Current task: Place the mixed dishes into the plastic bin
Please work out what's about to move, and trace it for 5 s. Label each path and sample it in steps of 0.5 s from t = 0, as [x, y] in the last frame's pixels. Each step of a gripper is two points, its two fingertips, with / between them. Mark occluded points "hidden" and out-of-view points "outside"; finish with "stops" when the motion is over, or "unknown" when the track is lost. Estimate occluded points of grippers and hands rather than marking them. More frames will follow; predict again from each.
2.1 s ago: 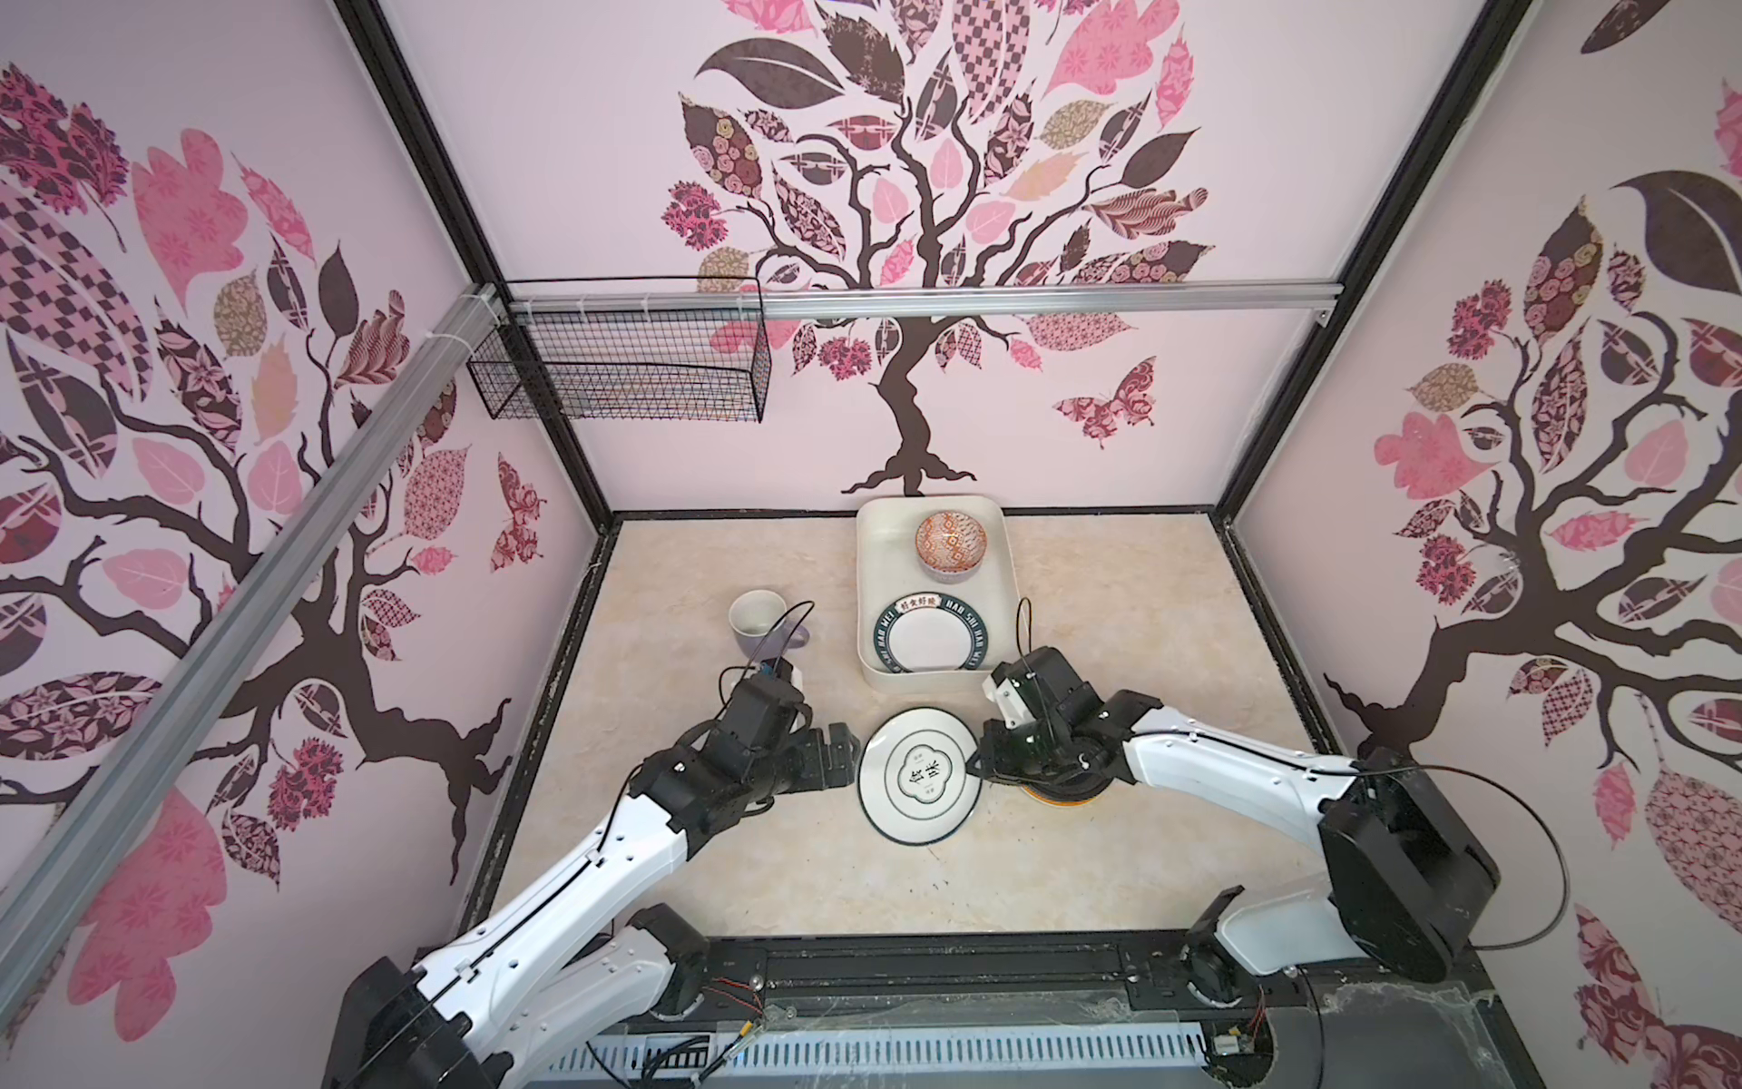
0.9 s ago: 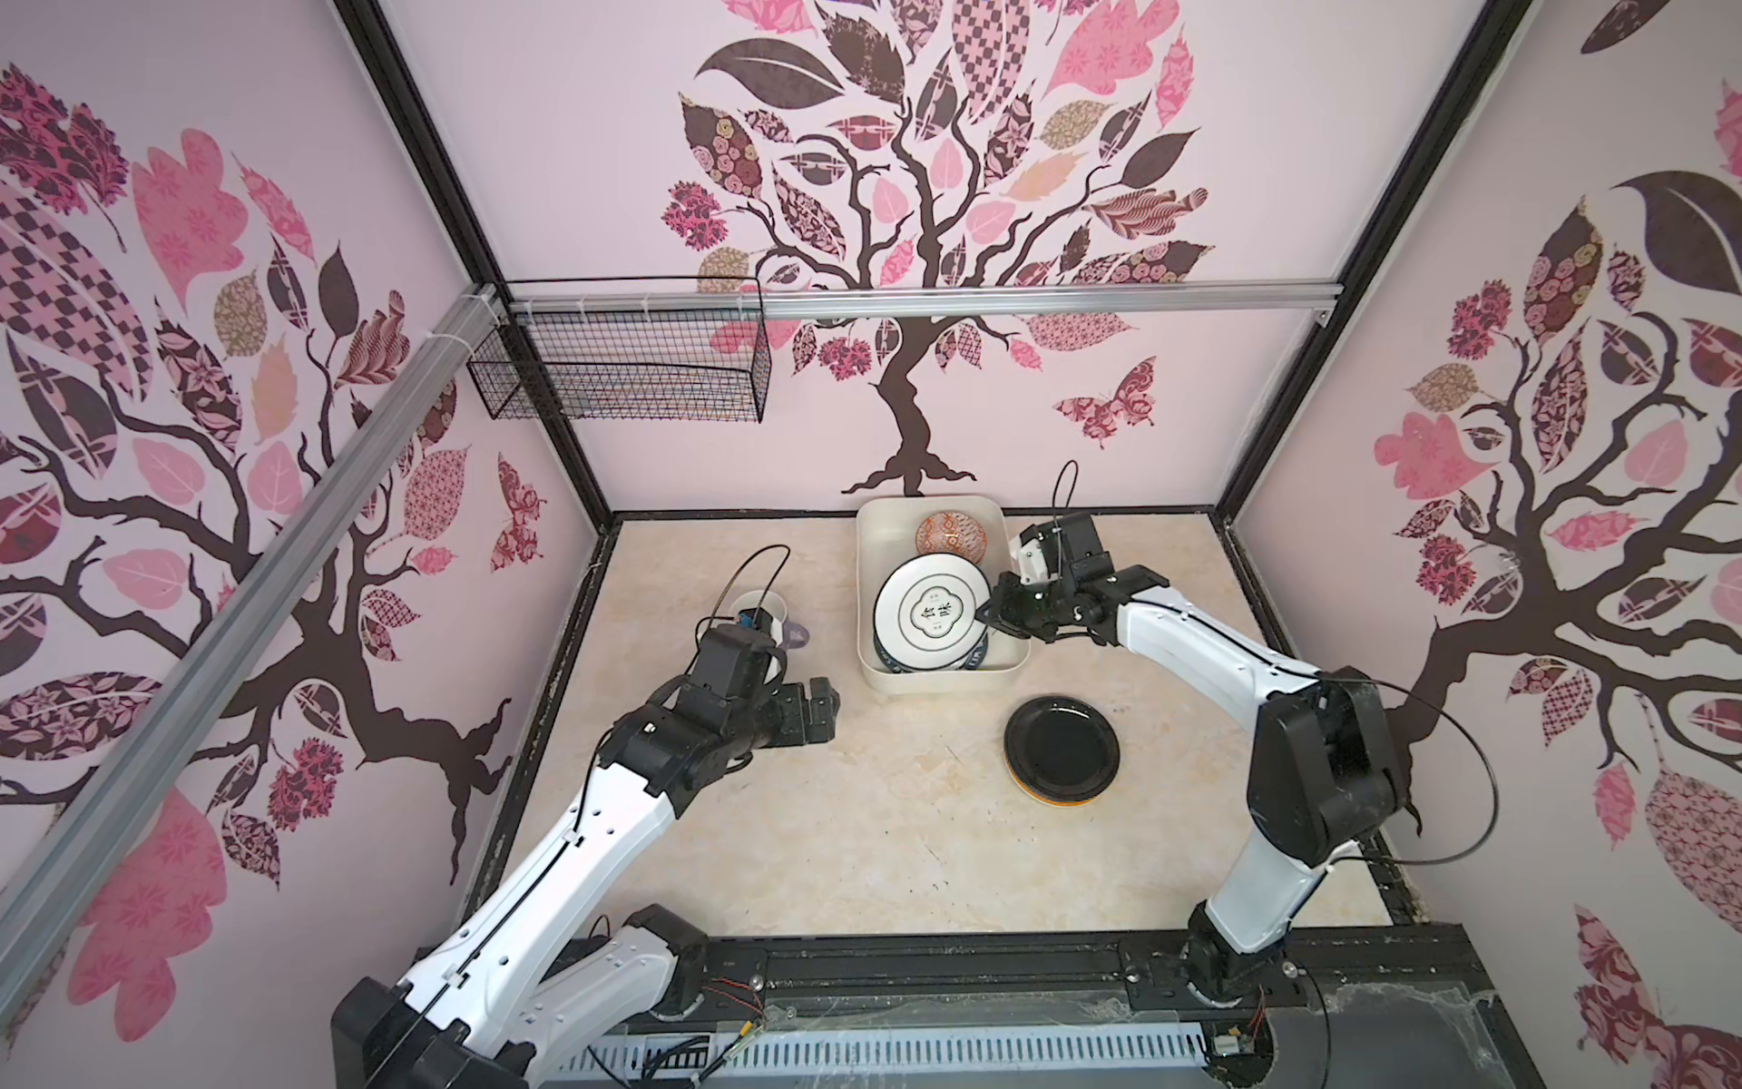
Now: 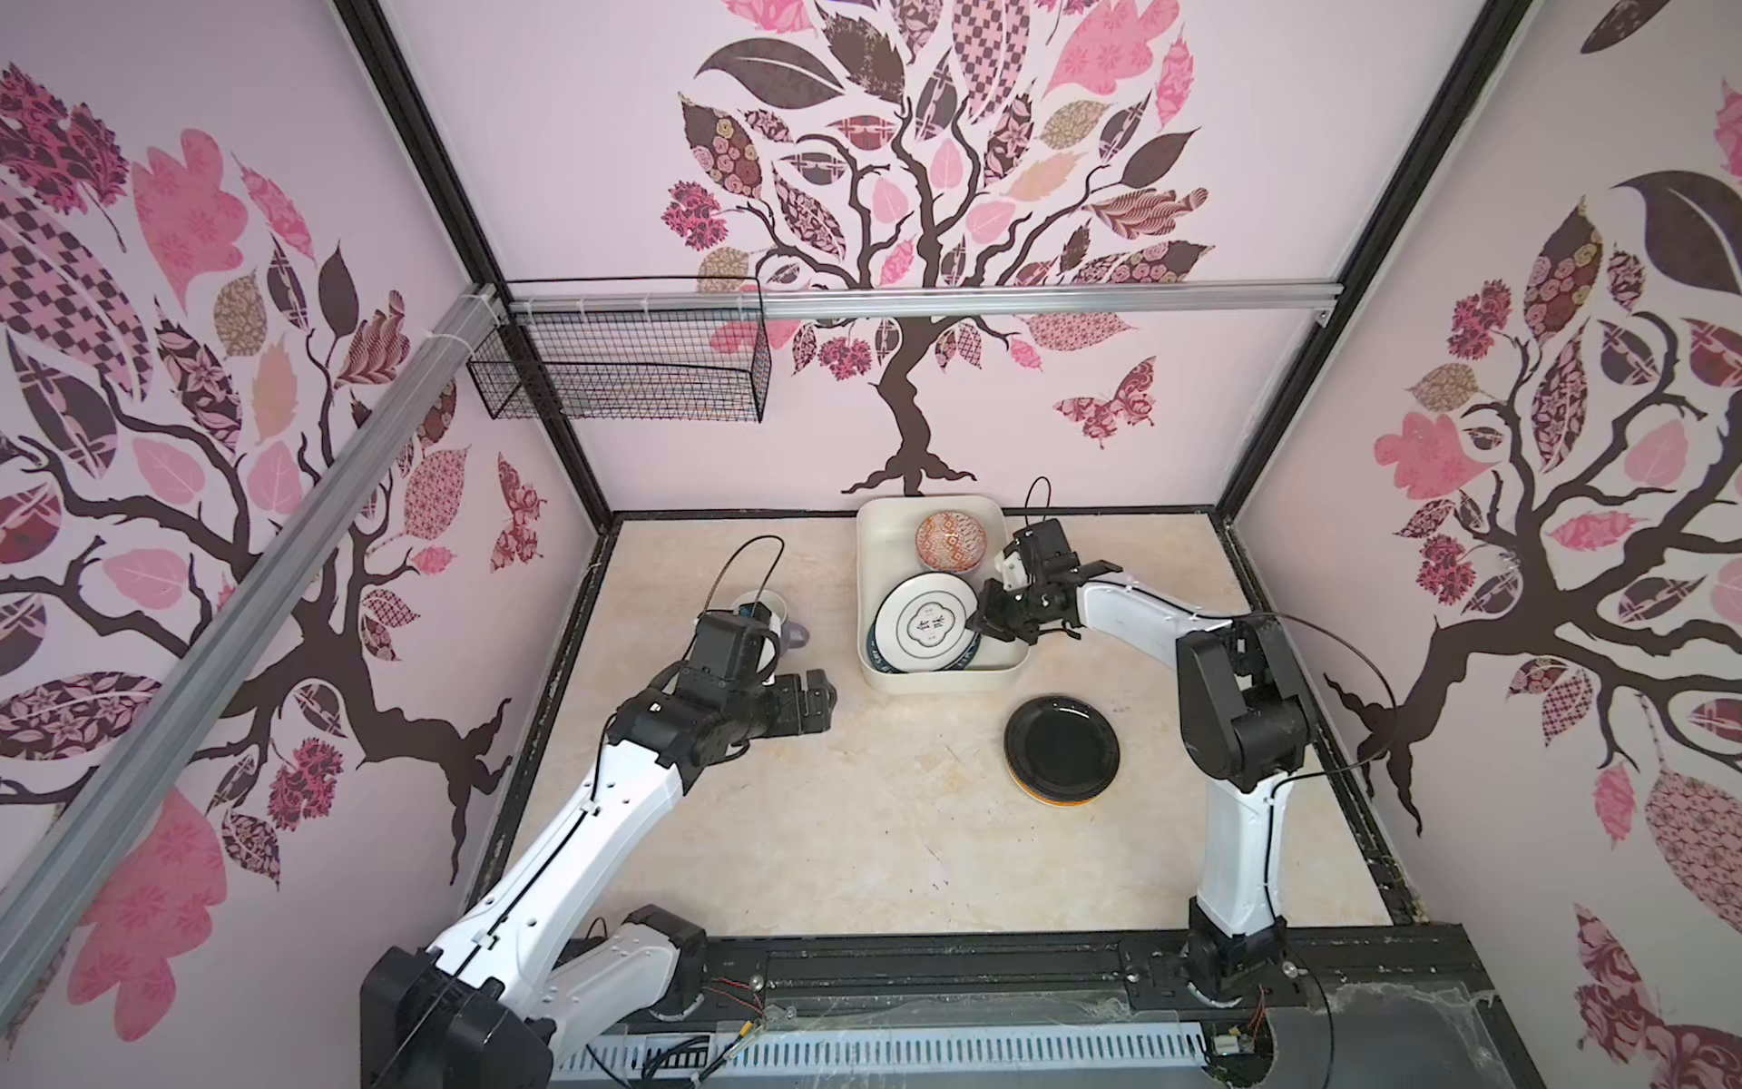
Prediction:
black plate: [1062, 746] [1062, 746] [1062, 746] [1062, 746] [1062, 746] [1060, 746] [1056, 746] [1023, 749] [966, 765] stops
orange plate: [1062, 754] [1062, 754] [1062, 754] [1062, 754] [1062, 754] [1060, 753] [1056, 751] [1023, 755] [966, 770] stops
robot's left gripper: [767, 702]/[834, 697] [769, 702]/[835, 696] [768, 699]/[835, 693] [778, 702]/[843, 696] [841, 736]/[906, 744] [864, 743]/[929, 756] [858, 738]/[924, 751] [856, 737]/[922, 749] [852, 742]/[912, 753] [873, 761]/[907, 767] [887, 772]/[910, 776]
robot's right gripper: [965, 625]/[968, 626] [970, 633]/[985, 639] [970, 633]/[992, 641] [1002, 616]/[1027, 623] [1073, 700]/[1105, 708] [1092, 731]/[1126, 741] [1075, 736]/[1108, 746] [1042, 741]/[1071, 748] [993, 764]/[1023, 767] [1013, 764]/[1034, 766] [1019, 761]/[1038, 762]

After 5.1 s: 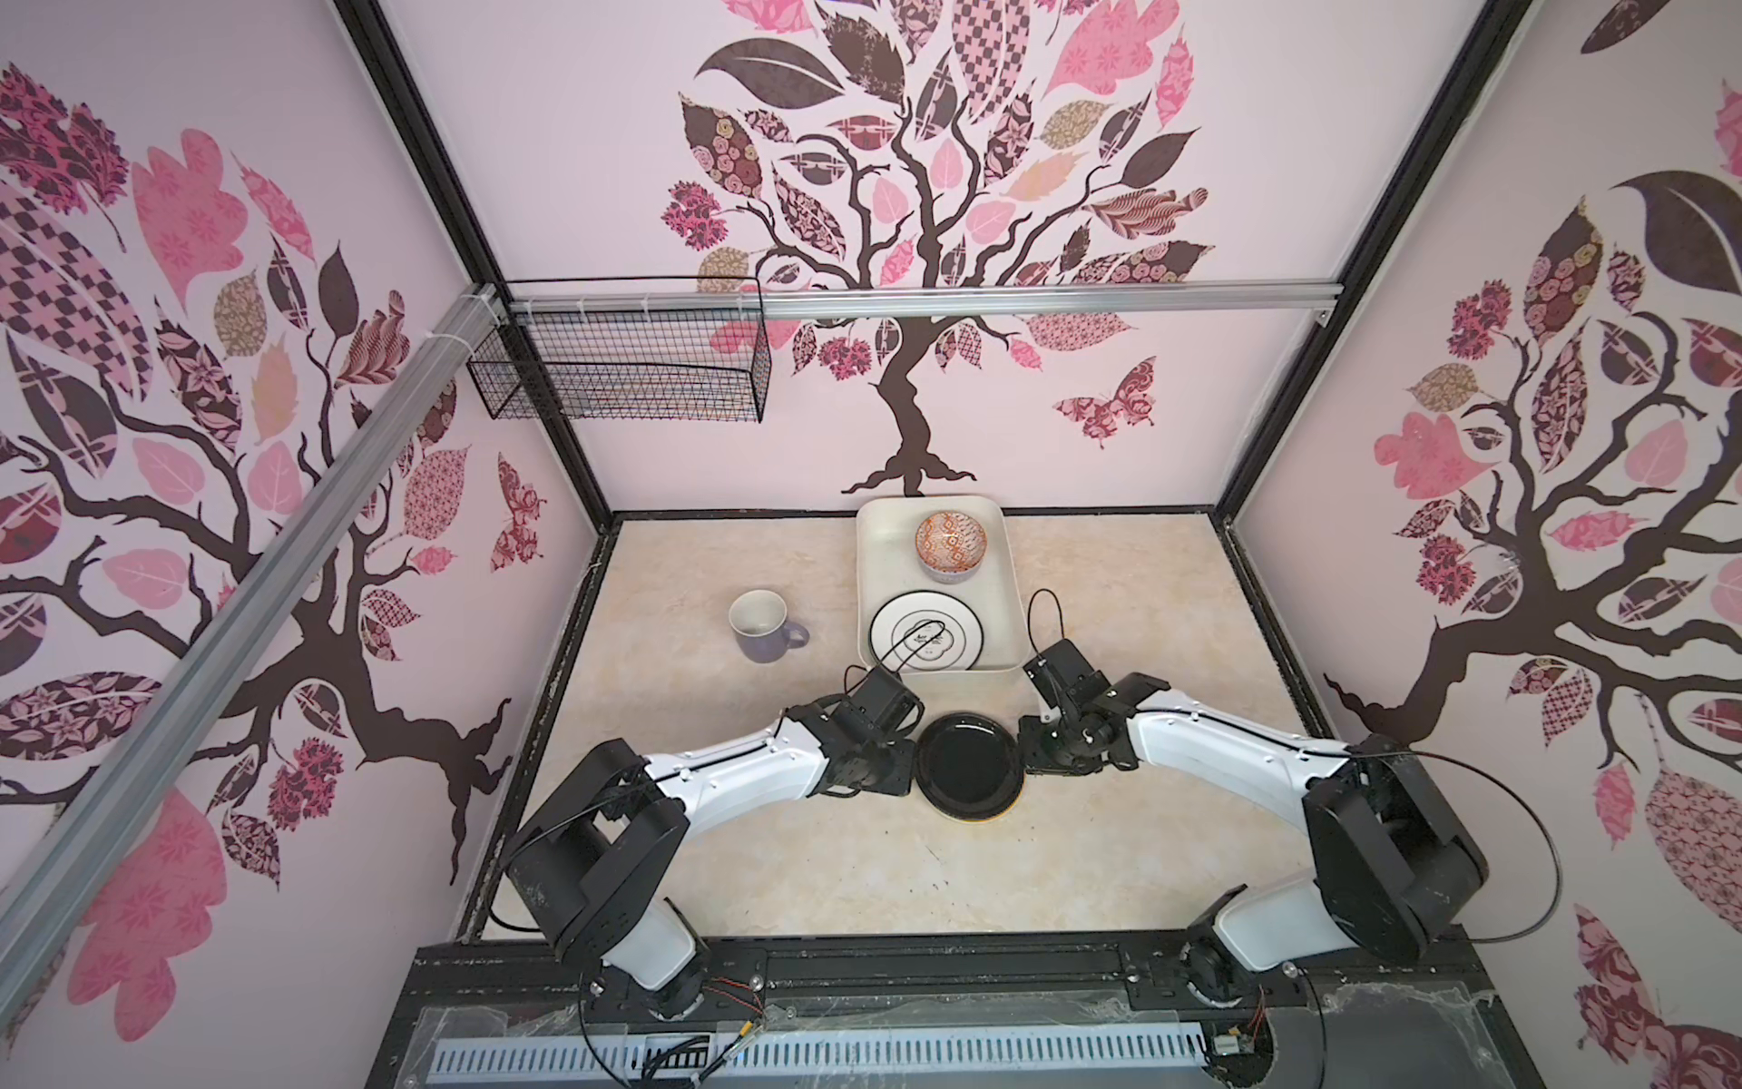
robot's left gripper: [888, 770]/[911, 774] [891, 763]/[914, 766] [904, 759]/[919, 761] [915, 754]/[922, 755] [917, 752]/[922, 753] [919, 751]/[922, 751] [927, 748]/[929, 748] [912, 748]/[930, 751] [908, 742]/[927, 745] stops

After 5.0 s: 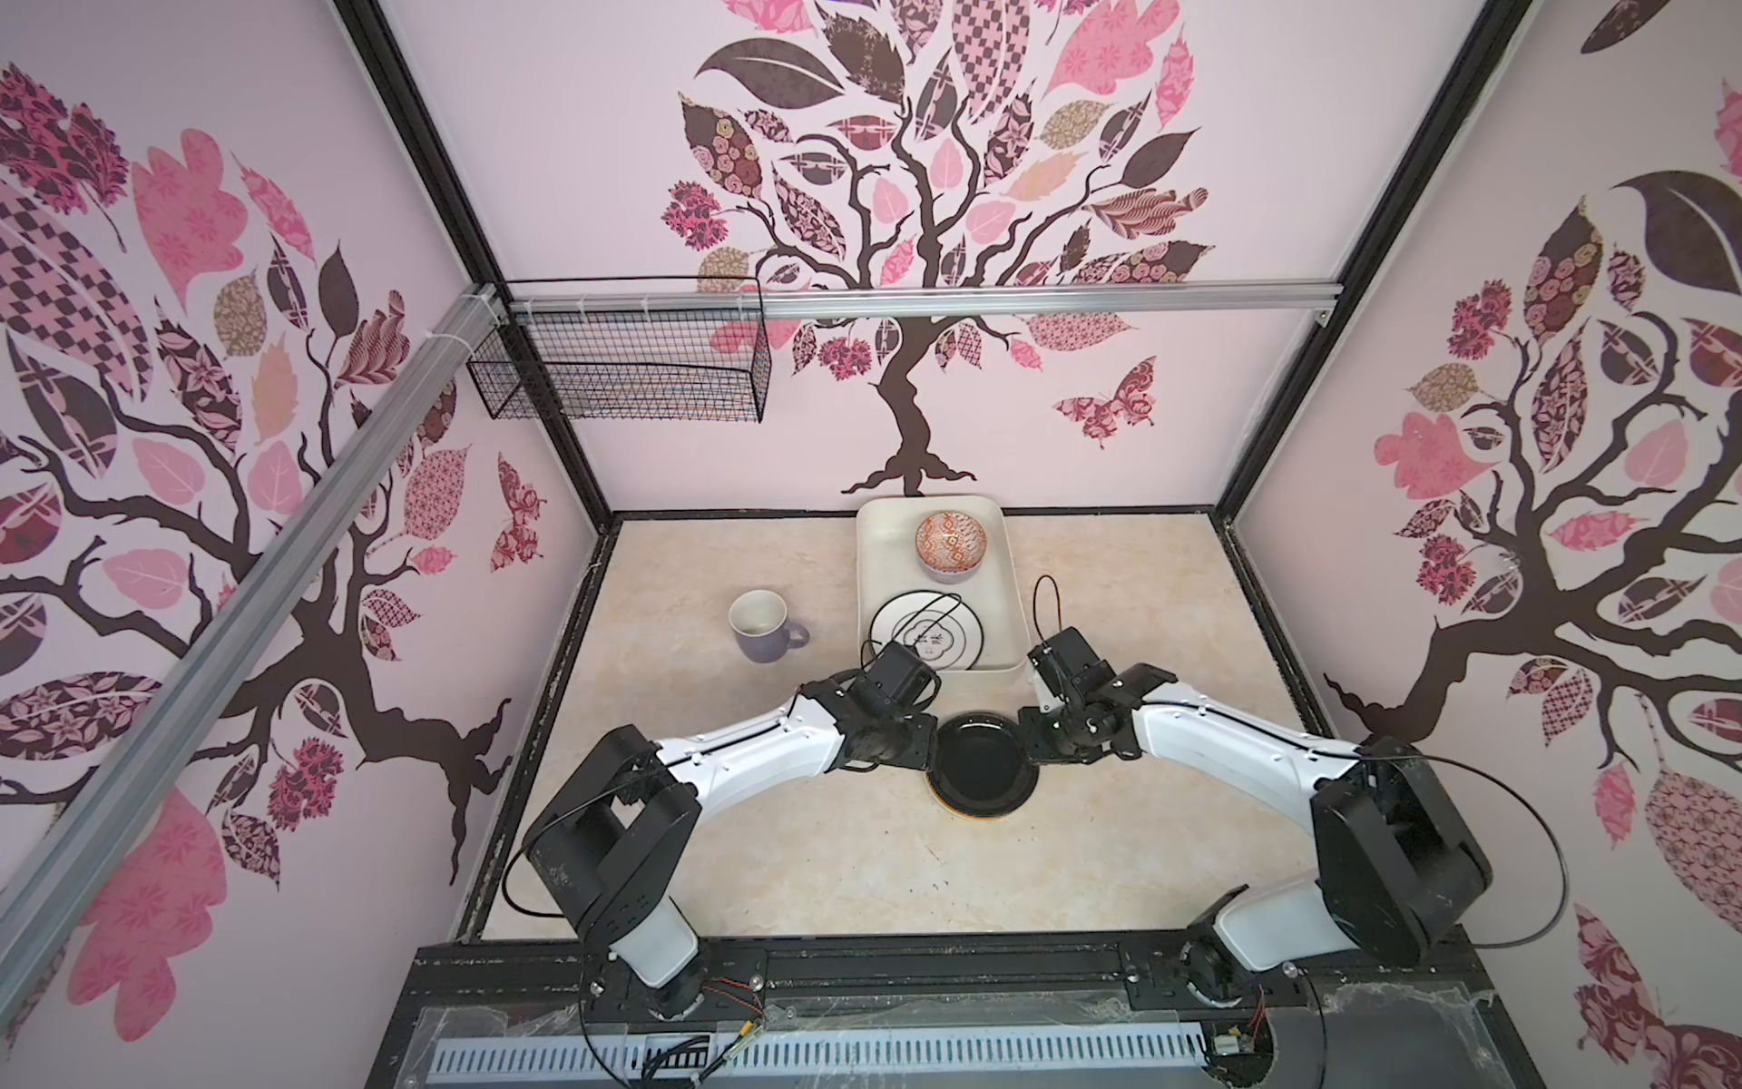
black plate: [983, 762] [978, 762] [971, 762] [964, 762] [965, 760] [957, 746] [944, 698] [938, 672] [933, 652] [928, 632] [934, 634]
robot's left gripper: [899, 742]/[935, 747] [897, 745]/[932, 751] [902, 748]/[937, 753] [909, 759]/[927, 761] [918, 749]/[923, 749] [907, 752]/[910, 752] [901, 698]/[904, 698] [868, 619]/[871, 619] [882, 618]/[884, 617] [883, 624]/[886, 623] [881, 629]/[898, 625]
robot's right gripper: [1020, 749]/[1034, 749] [1011, 755]/[1025, 755] [1003, 760]/[1016, 760] [998, 764]/[1012, 763] [989, 761]/[1021, 760] [990, 739]/[1034, 737] [997, 729]/[1043, 726] [1010, 710]/[1061, 707] stops

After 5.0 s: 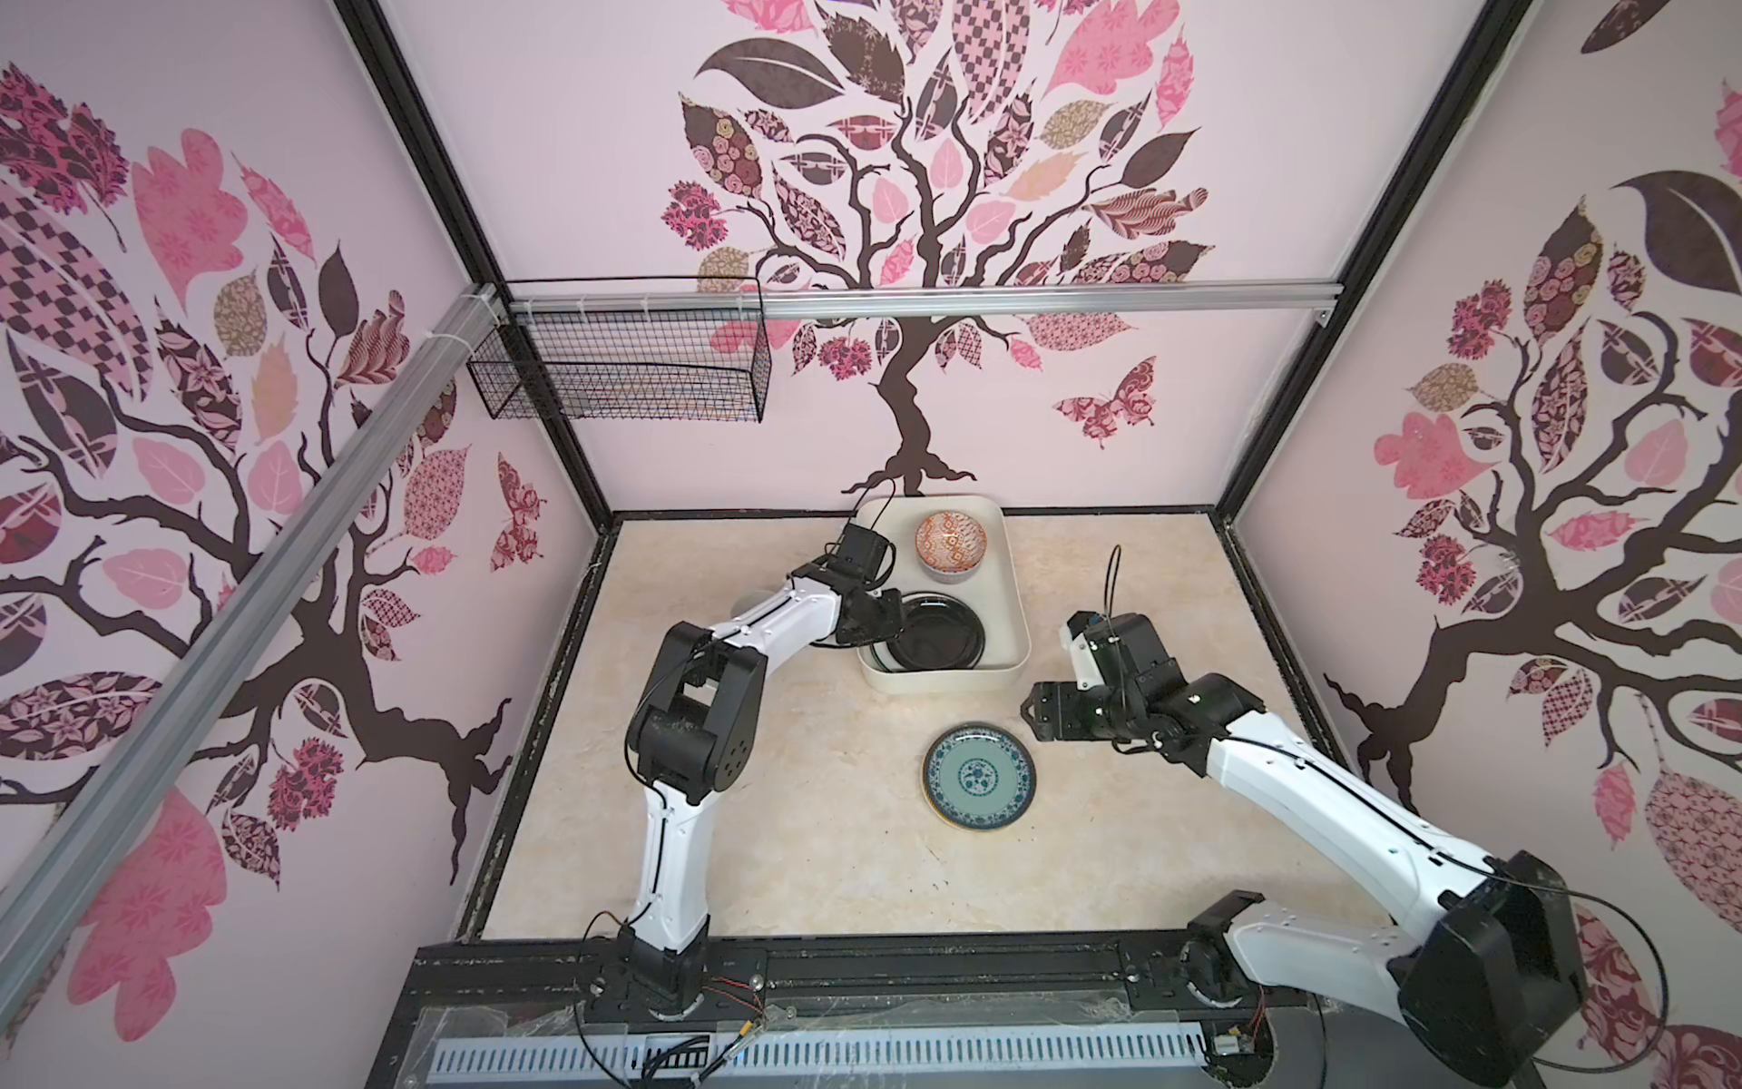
teal patterned plate: [980, 776] [980, 776] [980, 776] [982, 776] [981, 776] [978, 773] [976, 768] [974, 765] [971, 765] [966, 755] [959, 717]
robot's left gripper: [881, 628]/[897, 625] [870, 617]/[906, 610] [847, 661]/[909, 658] [799, 745]/[865, 740] [793, 747]/[859, 741] [793, 748]/[859, 742] [795, 751]/[860, 746] [799, 757]/[864, 751] [813, 761]/[872, 756] [813, 753]/[874, 748] [799, 741]/[865, 736]
robot's right gripper: [1022, 711]/[1072, 711] [1027, 717]/[1069, 718] [1026, 746]/[1052, 747] [1025, 771]/[1046, 771] [1029, 767]/[1034, 767] [1029, 758]/[1033, 758] [1027, 754]/[1030, 754] [1024, 746]/[1027, 746] [1022, 750]/[1024, 751] [1018, 740]/[1020, 740] [1010, 707]/[1012, 708]

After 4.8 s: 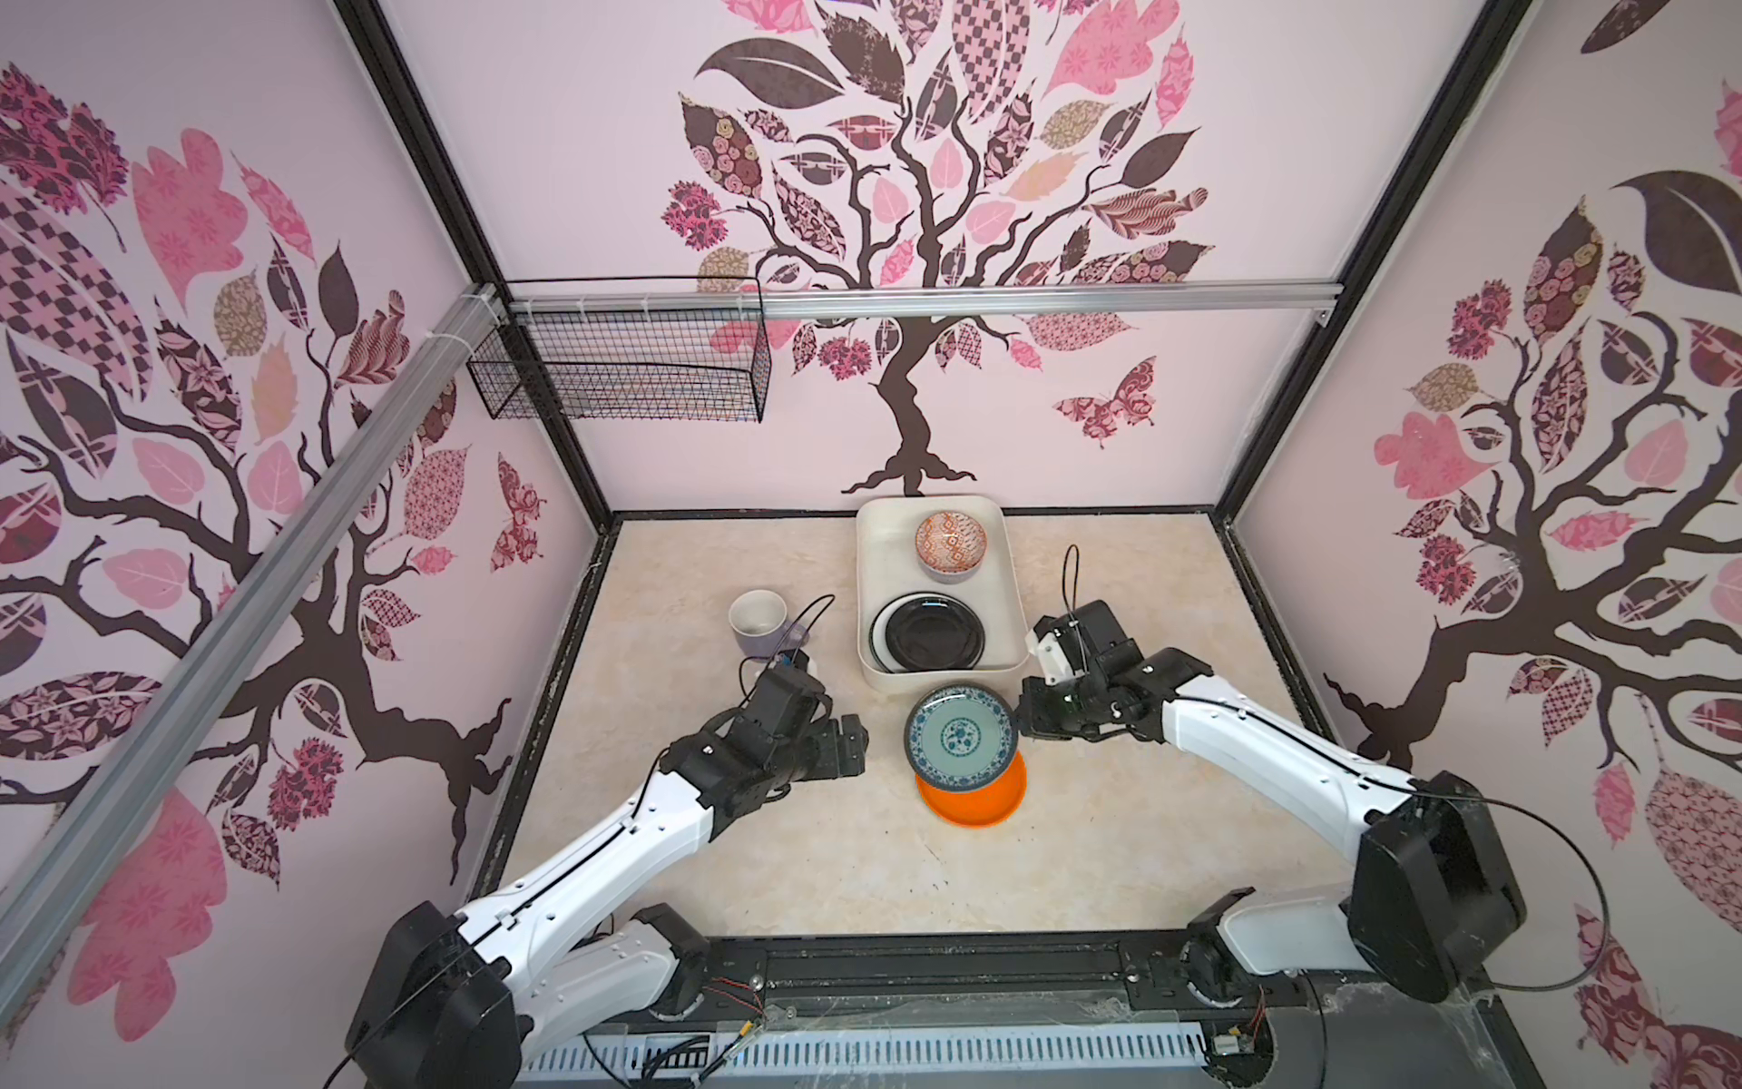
teal patterned plate: [961, 735] [952, 681] [939, 636] stops
robot's left gripper: [803, 743]/[866, 739] [789, 729]/[857, 724] [778, 725]/[845, 717] [785, 727]/[850, 718] [787, 727]/[851, 718] [786, 722]/[851, 714] [825, 785]/[890, 790] [840, 803]/[907, 811] stops
robot's right gripper: [1011, 721]/[1014, 721] [1004, 664]/[1006, 664] [987, 623]/[989, 624] [986, 624]/[987, 625] [977, 627]/[988, 631] [986, 624]/[1006, 630] [1018, 767]/[1040, 768] [1021, 777]/[1041, 778] [1014, 773]/[1021, 774] [1016, 749]/[1020, 749] [1021, 752]/[1027, 752]

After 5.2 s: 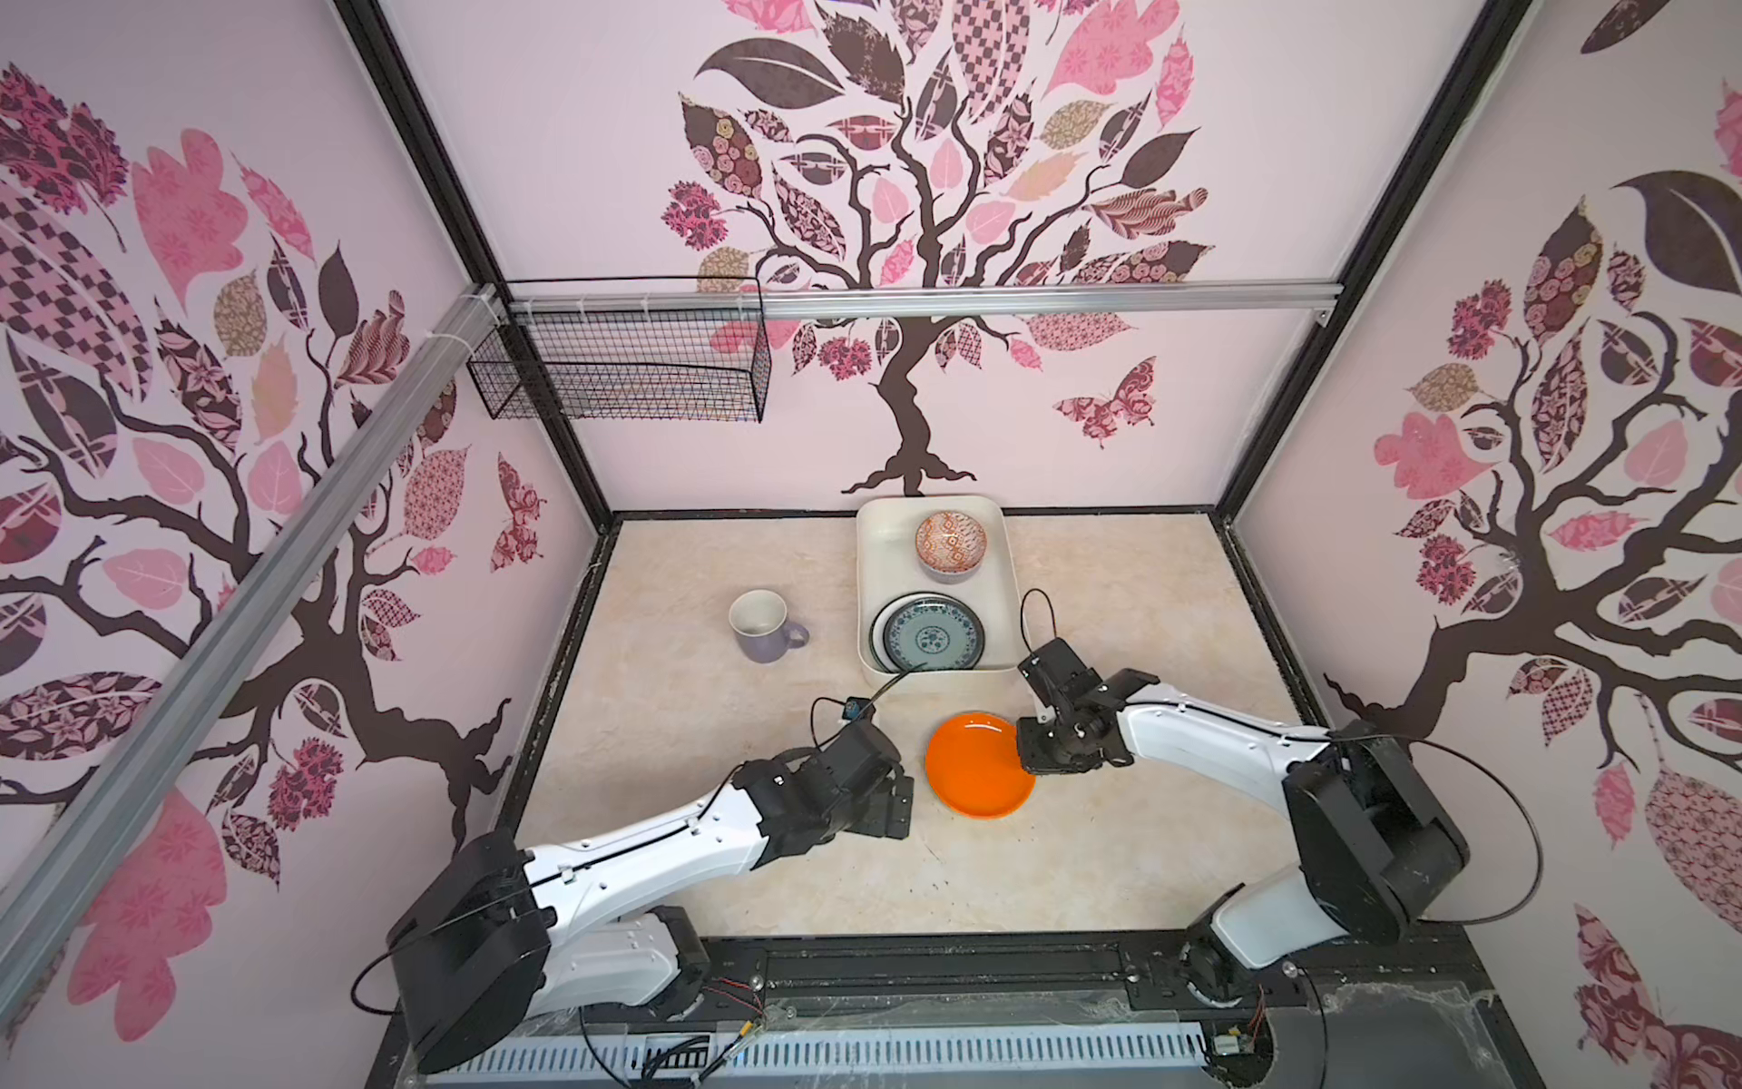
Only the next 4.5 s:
robot's left gripper: [842, 788]/[910, 801] [861, 777]/[921, 788] [864, 764]/[922, 774] [867, 762]/[925, 772] [868, 766]/[925, 776] [868, 766]/[925, 776] [871, 774]/[928, 783] [888, 770]/[939, 778] [907, 769]/[928, 772] [929, 749]/[933, 749]

